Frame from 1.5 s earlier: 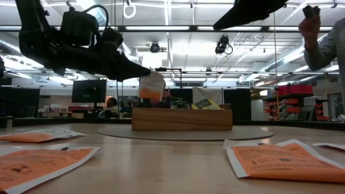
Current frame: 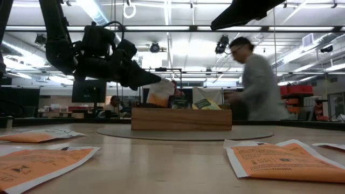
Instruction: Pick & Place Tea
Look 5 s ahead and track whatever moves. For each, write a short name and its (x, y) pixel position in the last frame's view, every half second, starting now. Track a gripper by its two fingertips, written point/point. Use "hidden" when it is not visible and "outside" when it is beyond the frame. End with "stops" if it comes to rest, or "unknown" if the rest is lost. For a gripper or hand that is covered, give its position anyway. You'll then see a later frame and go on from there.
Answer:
orange and white tea packet: (160, 94) (158, 96) (155, 99) (153, 100) (149, 103) (149, 106) (149, 107) (150, 108) (150, 108) (150, 110) (151, 114)
robot's left gripper: (160, 79)/(160, 79) (153, 88)/(153, 88) (153, 89)/(153, 89) (151, 87)/(151, 87) (149, 89)/(149, 89) (148, 95)/(148, 95) (146, 99)/(147, 98) (148, 95)/(149, 94) (151, 87)/(152, 86) (149, 94)/(150, 93) (144, 103)/(145, 102)
robot's right gripper: (212, 25)/(210, 28) (212, 28)/(210, 30) (210, 35)/(209, 36) stops

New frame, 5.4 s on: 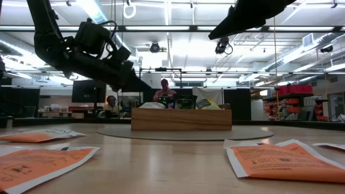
orange and white tea packet: (340, 147) (340, 147) (340, 147) (343, 147) (343, 146) (344, 140) (324, 124) (261, 83) (216, 61) (197, 57) (184, 55)
robot's left gripper: (148, 90)/(150, 89) (155, 77)/(156, 74) (155, 74)/(155, 71) (155, 75)/(155, 72) (154, 76)/(155, 74) (154, 77)/(154, 74) (154, 76)/(155, 74) (158, 58)/(158, 51) (166, 38)/(166, 28) (177, 47)/(179, 39) (176, 48)/(179, 39)
robot's right gripper: (211, 35)/(209, 37) (278, 54)/(262, 65) outside/(344, 130) outside outside outside outside (262, 85)/(262, 85) (207, 55)/(207, 55) (196, 55)/(196, 55) (187, 50)/(187, 50)

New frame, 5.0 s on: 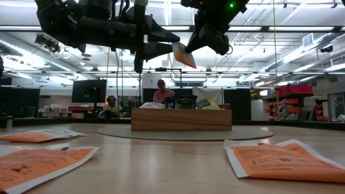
orange and white tea packet: (184, 55) (181, 57) (176, 68) (174, 63) (171, 57) (170, 54) (169, 55) (165, 68) (148, 76) (146, 78) (150, 85)
robot's left gripper: (176, 48)/(179, 39) (177, 48)/(177, 47) (174, 58)/(174, 58) (168, 56)/(168, 56) (167, 46)/(167, 46) (167, 44)/(167, 44) (167, 44)/(167, 44) (161, 62)/(161, 62) (146, 69)/(146, 69) (145, 72)/(145, 72) (146, 77)/(146, 77)
robot's right gripper: (187, 50)/(187, 50) (186, 50)/(186, 49) (187, 50)/(187, 42) (180, 29)/(176, 33) (177, 40)/(174, 42) (176, 43)/(173, 45) (175, 45)/(174, 45) (178, 46)/(176, 46) (199, 33)/(197, 34) (200, 20)/(196, 22) (200, 18)/(197, 21)

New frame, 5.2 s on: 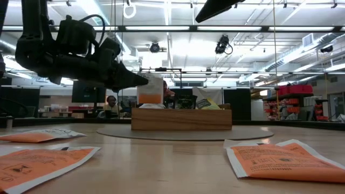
orange and white tea packet: (150, 89) (152, 95) (153, 101) (153, 104) stops
orange and white tea packet: (41, 136) (41, 136) (41, 136) (41, 136) (41, 136) (41, 136) (41, 136) (41, 136) (41, 136) (46, 134) (54, 132)
robot's left gripper: (147, 81)/(147, 81) (147, 93)/(147, 93) (152, 100)/(152, 100) (152, 98)/(153, 98) (152, 98)/(153, 96) (150, 79)/(152, 77) (134, 90)/(131, 88) (81, 120)/(64, 112) (68, 132)/(47, 131) (67, 134)/(48, 135) (59, 141)/(53, 141)
robot's right gripper: (200, 18)/(197, 21) (199, 17)/(196, 20) (199, 16)/(196, 19) (200, 17)/(197, 20) (201, 18)/(197, 21) (203, 19)/(199, 23) (218, 40)/(212, 43) (216, 43)/(211, 45) (214, 40)/(209, 43) (212, 39)/(207, 42) (211, 37)/(206, 40)

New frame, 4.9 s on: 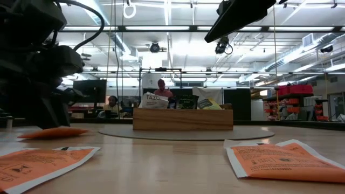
orange and white tea packet: (53, 133) (57, 131) (94, 101) (128, 59) (145, 55) (154, 61) (156, 76) (155, 89) (152, 90) (151, 93) (151, 99)
robot's left gripper: (62, 140)/(51, 141) (62, 135)/(62, 135) (95, 101)/(95, 101) (125, 53)/(125, 53) (143, 56)/(143, 56) (143, 53)/(143, 53) (150, 66)/(150, 66) (149, 85)/(149, 85) (148, 87)/(148, 87) (147, 90)/(147, 90) (148, 93)/(148, 93)
robot's right gripper: (211, 38)/(206, 40) (211, 37)/(206, 40) (209, 36)/(205, 39) (208, 35)/(204, 38) (190, 26)/(191, 28) (174, 27)/(177, 32) (173, 27)/(176, 32) (173, 27)/(177, 32) (176, 31)/(179, 36) stops

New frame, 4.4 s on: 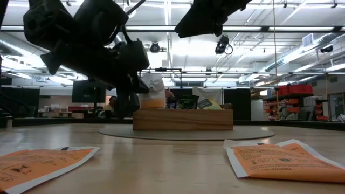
orange and white tea packet: (151, 92) (151, 98) (151, 104) (152, 106) (153, 100) (154, 94) (152, 105) stops
robot's left gripper: (148, 90)/(148, 90) (147, 91)/(147, 92) (148, 91)/(149, 96) (144, 85)/(146, 94) (145, 83)/(149, 97) (142, 68)/(148, 83) (142, 78)/(148, 92) (143, 72)/(149, 87) (149, 65)/(152, 81) (147, 55)/(141, 62) (134, 76)/(127, 82)
robot's right gripper: (175, 31)/(179, 36) (175, 30)/(178, 35) (175, 30)/(178, 35) (175, 30)/(178, 35) (176, 31)/(178, 36) (176, 28)/(178, 34) (176, 28)/(178, 33) (176, 28)/(178, 33) (194, 23)/(191, 32) (232, 30)/(224, 43) (285, 112)/(279, 121)

